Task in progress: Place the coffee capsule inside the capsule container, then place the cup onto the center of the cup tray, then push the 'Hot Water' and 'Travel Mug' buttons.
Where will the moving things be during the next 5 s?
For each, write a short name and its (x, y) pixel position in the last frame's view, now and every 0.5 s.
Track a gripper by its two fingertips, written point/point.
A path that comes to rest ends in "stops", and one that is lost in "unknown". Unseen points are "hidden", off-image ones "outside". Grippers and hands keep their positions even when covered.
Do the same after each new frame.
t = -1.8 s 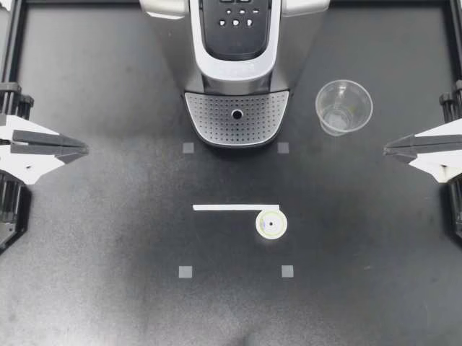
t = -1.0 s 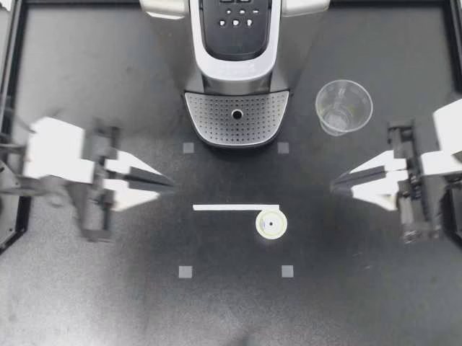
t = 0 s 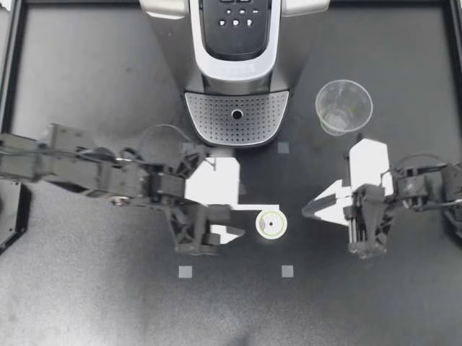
white coffee capsule: (271, 223) (271, 223) (271, 223) (271, 223) (271, 223) hidden hidden (253, 223) (241, 221) (234, 219) (229, 215)
coffee machine lid with silver handle: (235, 36) (235, 36) (235, 36) (235, 36) (235, 36) (235, 36) (235, 36) (235, 36) (235, 36) (235, 34) (235, 26)
robot's left gripper: (248, 189)/(246, 239) (262, 200)/(258, 250) (269, 198)/(267, 248) (274, 198)/(271, 247) (279, 199)/(276, 248) (280, 201)/(278, 245) (278, 206)/(276, 242) (259, 208)/(256, 246) (241, 203)/(238, 243) (241, 203)/(238, 243) (235, 195)/(231, 237)
robot's right gripper: (309, 211)/(309, 209) (296, 220)/(296, 218) (292, 221)/(292, 219) (293, 222)/(293, 220) (291, 222)/(291, 220) (290, 222)/(290, 220) (287, 216)/(287, 214) (286, 140)/(286, 138) (263, 96)/(263, 94) (263, 68)/(264, 67) (275, 19)/(275, 17)

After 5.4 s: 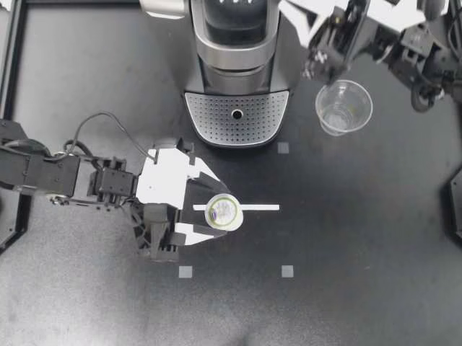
white coffee capsule: (224, 212) (219, 207) (218, 147) (221, 89) (227, 80) (230, 75) (233, 72) (236, 69) (236, 65) (236, 65) (236, 60)
coffee machine lid with silver handle: (235, 24) (235, 16) stops
robot's left gripper: (230, 193)/(225, 235) (226, 187)/(219, 231) (219, 114)/(210, 164) (223, 63)/(217, 112) (234, 61)/(226, 107) (236, 52)/(229, 98) (240, 52)/(231, 97) (246, 40)/(236, 97) (228, 64)/(227, 127) (177, 125)/(175, 192) (167, 131)/(164, 197)

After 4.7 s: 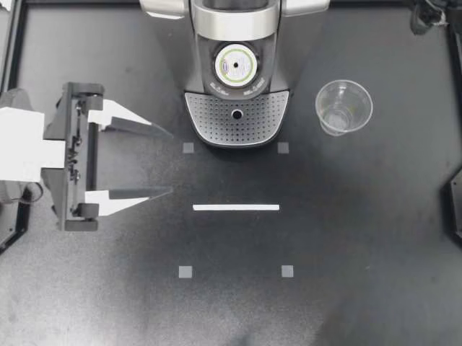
coffee machine lid with silver handle: (235, 14) (235, 18) (235, 26) (235, 29) (235, 33) stops
robot's left gripper: (169, 130)/(166, 196) (167, 131)/(164, 197) (167, 131)/(164, 197) (167, 133)/(164, 199) (168, 134)/(164, 200) (170, 141)/(166, 205) (170, 143)/(166, 206) (169, 147)/(165, 208) stops
robot's right gripper: outside outside outside (269, 14)/(270, 12) (342, 33)/(342, 32) (397, 100)/(398, 100) (387, 113)/(402, 115) (379, 108)/(397, 111) (371, 109)/(389, 111) (365, 109)/(383, 111) (374, 108)/(374, 108)

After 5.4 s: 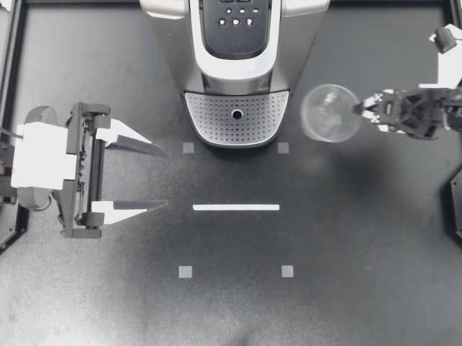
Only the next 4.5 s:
clear plastic cup: (331, 113) (292, 108) (257, 103) (245, 101) (242, 103) stops
robot's left gripper: (167, 149)/(163, 209) (167, 150)/(163, 209) (165, 150)/(161, 210) (163, 152)/(159, 211) (159, 152)/(155, 210) (157, 150)/(152, 209) (153, 149)/(149, 208) (154, 153)/(151, 210) (159, 161)/(155, 197) (152, 157)/(146, 194)
robot's right gripper: (359, 107)/(359, 107) (308, 98)/(308, 99) (286, 94)/(286, 94) (274, 95)/(274, 95) (267, 94)/(273, 95) (260, 91)/(277, 93) (281, 90)/(297, 92) (310, 128)/(319, 111) (335, 161)/(334, 133) (330, 163)/(327, 139)

